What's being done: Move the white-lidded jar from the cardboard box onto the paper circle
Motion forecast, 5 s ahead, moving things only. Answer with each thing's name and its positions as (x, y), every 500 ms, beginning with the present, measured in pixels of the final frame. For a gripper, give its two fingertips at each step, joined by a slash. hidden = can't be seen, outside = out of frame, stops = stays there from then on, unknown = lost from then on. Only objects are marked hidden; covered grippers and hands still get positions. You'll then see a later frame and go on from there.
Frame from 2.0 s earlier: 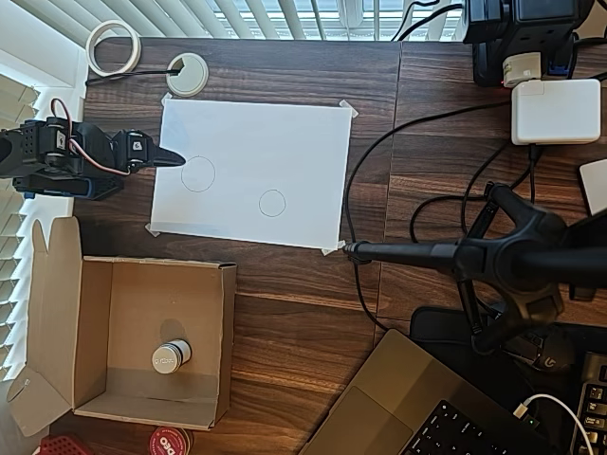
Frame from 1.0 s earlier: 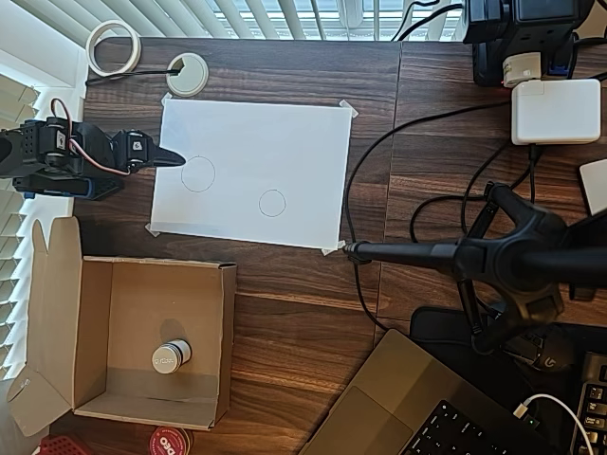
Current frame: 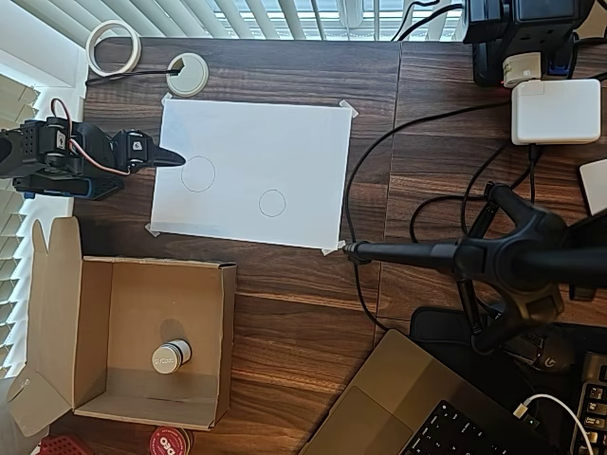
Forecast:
white-lidded jar: (172, 356) (172, 356) (172, 356) (172, 356) (172, 356) (172, 356) (172, 356) (172, 356) (172, 356) (173, 356) (173, 369)
black robot gripper: (185, 161)/(183, 163) (186, 161)/(183, 163) (190, 159)/(183, 168) (194, 156)/(183, 191) (182, 314)/(149, 340) (176, 373)/(140, 391) (186, 359)/(148, 382) (196, 346)/(156, 373) (198, 346)/(160, 373) (191, 356)/(162, 373) (191, 367)/(161, 388)

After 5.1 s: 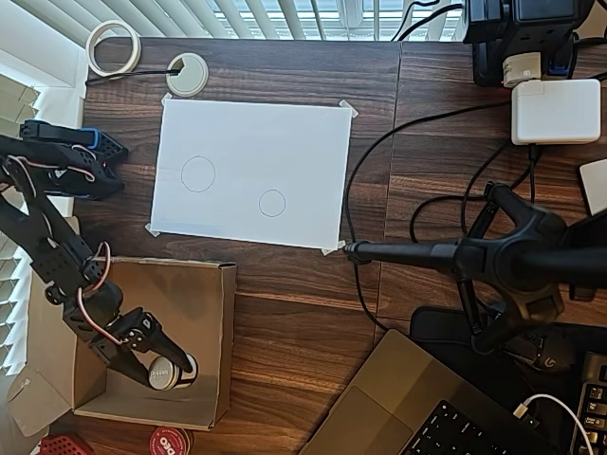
white-lidded jar: (174, 372) (231, 282) (269, 204) stops
black robot gripper: (191, 370)/(160, 391) (246, 269)/(226, 303) (282, 185)/(272, 223) (276, 186)/(270, 221) (275, 182)/(270, 215) (276, 183)/(271, 216) (277, 185)/(271, 218) (279, 182)/(274, 220) (267, 159)/(261, 206) (234, 152)/(229, 187) (193, 162)/(191, 169)

